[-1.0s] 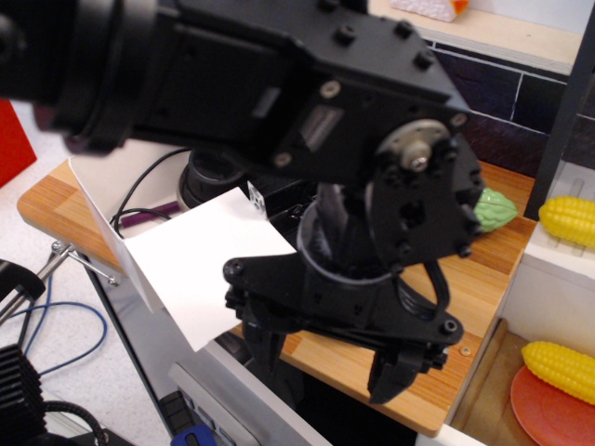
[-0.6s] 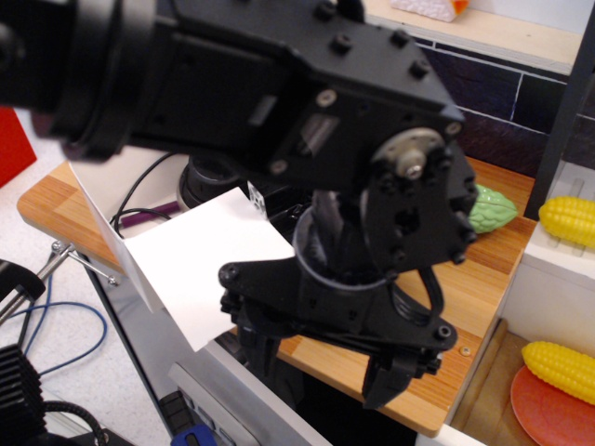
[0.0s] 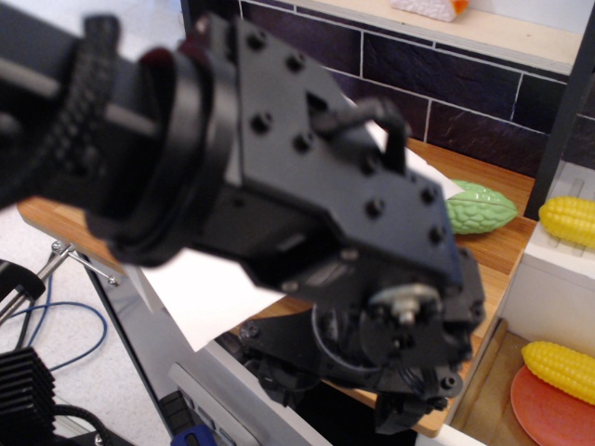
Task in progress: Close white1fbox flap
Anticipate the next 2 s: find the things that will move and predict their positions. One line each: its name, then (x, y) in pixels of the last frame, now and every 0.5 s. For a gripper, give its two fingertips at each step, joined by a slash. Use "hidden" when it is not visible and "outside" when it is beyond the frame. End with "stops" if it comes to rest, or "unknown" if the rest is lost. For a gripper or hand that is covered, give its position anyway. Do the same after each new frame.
white mask box flap: (291, 221) (288, 210) (276, 182) (254, 146) (232, 110)
black robot gripper: (282, 402)/(388, 432) (255, 358)/(353, 401) (231, 296)/(318, 354) (154, 234)/(224, 298) (78, 171)/(130, 242)

